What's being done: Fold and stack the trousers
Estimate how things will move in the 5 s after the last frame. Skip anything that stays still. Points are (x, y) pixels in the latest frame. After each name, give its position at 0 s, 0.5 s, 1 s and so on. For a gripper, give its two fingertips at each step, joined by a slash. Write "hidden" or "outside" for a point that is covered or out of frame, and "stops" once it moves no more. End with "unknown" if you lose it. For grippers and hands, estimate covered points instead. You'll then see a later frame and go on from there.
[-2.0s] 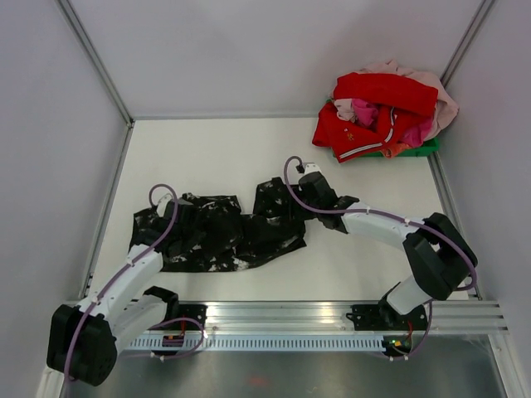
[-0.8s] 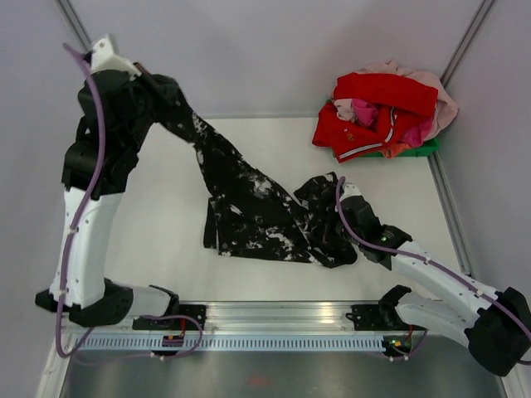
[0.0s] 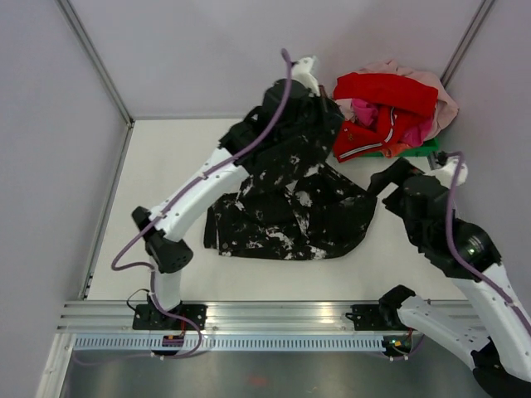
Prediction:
black and white tie-dye trousers: (290, 207) (302, 218) (295, 217) (295, 217) (295, 216) (280, 200) (221, 214) (217, 217) (217, 217) (218, 217) (250, 200)
robot's left gripper: (345, 118)/(345, 118) (338, 179)/(367, 187) (216, 239)/(239, 226) (219, 248)/(236, 233) (224, 248)/(233, 241) (190, 172)/(190, 172) (158, 211)/(158, 211) (155, 239)/(155, 239) (157, 237)/(157, 237) (158, 241)/(158, 241) (172, 227)/(172, 227)
robot's right gripper: (373, 176)/(401, 193) (422, 161)/(450, 185) (334, 179)/(364, 186) (323, 189)/(352, 194) (323, 192)/(351, 196) (323, 197)/(348, 201) (302, 202)/(327, 203) (274, 228)/(294, 223) (259, 234)/(274, 222) (265, 231)/(265, 231) (325, 153)/(325, 153)

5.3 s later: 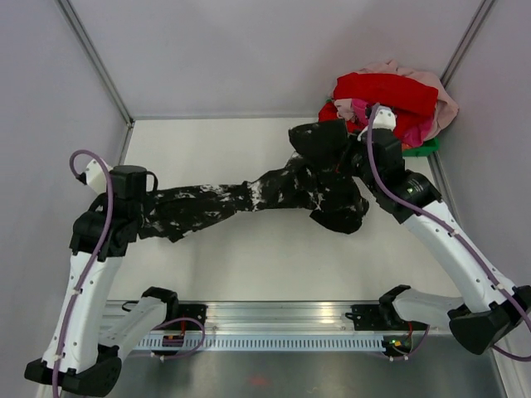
black and white tie-dye trousers: (271, 189) (260, 220) (253, 240) (253, 240) (253, 240) (253, 240) (253, 240) (255, 239) (263, 235) (270, 232) (270, 233)
robot's left gripper: (143, 199)/(143, 199) (152, 236)/(152, 236) (138, 221)/(163, 198) (155, 241)/(176, 219) (153, 238)/(173, 215) (155, 239)/(174, 216) (155, 239)/(174, 216) (154, 239)/(174, 216) (142, 233)/(159, 208) (138, 238)/(154, 214) (135, 235)/(148, 213)
robot's right gripper: (337, 153)/(337, 153) (343, 230)/(363, 237) (321, 206)/(343, 209) (305, 224)/(331, 219) (318, 232)/(338, 228) (321, 232)/(343, 229) (321, 236)/(343, 233) (333, 228)/(333, 228) (422, 156)/(422, 156) (449, 182)/(449, 182) (436, 177)/(436, 177)

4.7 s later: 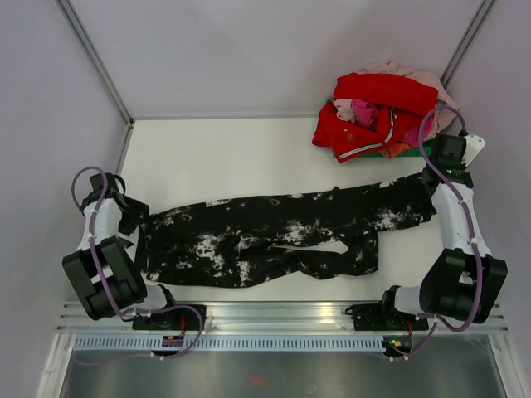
black and white tie-dye trousers: (270, 233) (270, 233) (269, 217) (265, 174) (264, 170) (248, 203) (245, 212) (248, 211) (249, 208) (248, 203) (248, 200)
robot's left gripper: (133, 243)/(146, 219) (139, 238)/(153, 218) (148, 222)/(148, 222) (119, 152)/(119, 152) (87, 120)/(87, 120) (86, 153)/(86, 153) (111, 165)/(111, 165) (122, 169)/(122, 169) (127, 167)/(127, 167) (129, 152)/(129, 152) (138, 133)/(163, 118)
robot's right gripper: (441, 180)/(441, 180) (433, 178)/(433, 178) (429, 179)/(429, 179) (435, 139)/(435, 139) (491, 96)/(491, 96) (466, 148)/(466, 148) (432, 172)/(432, 172) (424, 166)/(424, 166) (421, 172)/(421, 172) (419, 161)/(419, 161) (421, 129)/(444, 144)

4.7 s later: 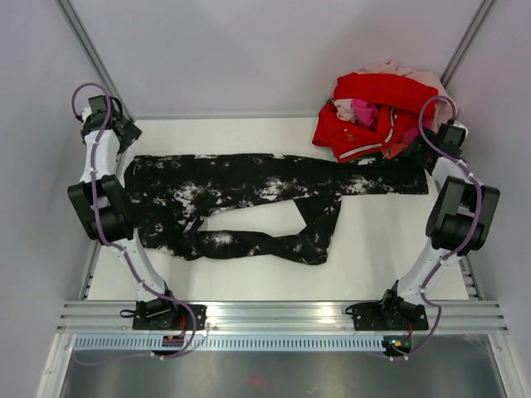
robot's left gripper: (118, 158)/(136, 139) (233, 131)/(261, 134) (311, 220)/(335, 233) (318, 228)/(325, 231) (331, 241)/(331, 241) (294, 224)/(312, 231) (281, 220)/(303, 233) (340, 252)/(356, 273) (321, 233)/(321, 233) (290, 223)/(313, 227) (241, 205)/(270, 207)
robot's right gripper: (409, 152)/(430, 165) (418, 132)/(442, 147) (401, 166)/(422, 186) (395, 170)/(417, 189) (404, 169)/(427, 188) (392, 178)/(416, 195) (370, 219)/(391, 235) (401, 165)/(421, 187) (396, 175)/(417, 196) (372, 201)/(392, 216) (342, 214)/(362, 223)

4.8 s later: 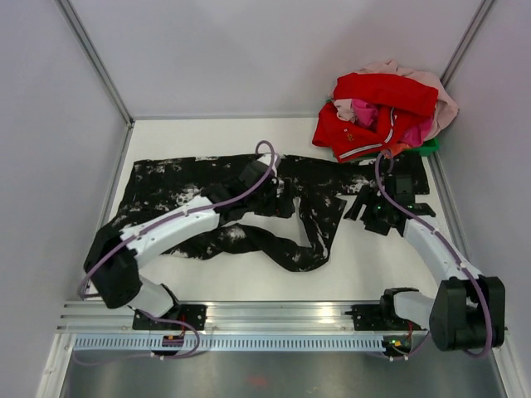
black and white tie-dye trousers: (251, 202) (251, 202) (251, 202) (254, 204) (263, 204) (266, 204) stops
robot's left gripper: (267, 205)/(293, 209) (203, 218)/(232, 214) (174, 234)/(201, 220) (156, 249)/(177, 227) (143, 252)/(160, 227) (136, 243)/(154, 219) (137, 244)/(156, 221) (135, 246)/(153, 223) (137, 245)/(154, 220) (209, 220)/(231, 207) (219, 232)/(240, 215)
robot's right gripper: (345, 217)/(364, 227) (340, 209)/(357, 217) (342, 199)/(346, 200) (372, 209)/(372, 209) (428, 243)/(428, 243) (447, 232)/(447, 232) (447, 228)/(447, 228) (429, 202)/(439, 209) (388, 183)/(413, 197) (399, 233)/(413, 258) (390, 247)/(398, 269)

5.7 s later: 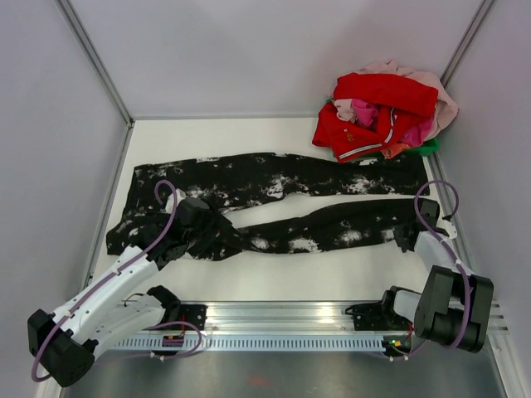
robot's left gripper: (209, 241)/(229, 222) (204, 238)/(226, 220) (204, 235)/(227, 218) (204, 230)/(227, 213) (246, 224)/(269, 213) (321, 221)/(334, 241) (338, 235)/(344, 256) (334, 244)/(335, 244) (324, 219)/(324, 219) (312, 219)/(323, 225) (250, 196)/(277, 200)
robot's right gripper: (396, 238)/(396, 238) (418, 233)/(418, 233) (415, 210)/(415, 210) (423, 205)/(423, 205) (415, 206)/(415, 206) (398, 203)/(398, 203) (405, 191)/(405, 191) (409, 194)/(409, 194) (415, 209)/(415, 209) (411, 214)/(411, 214) (411, 189)/(430, 203)

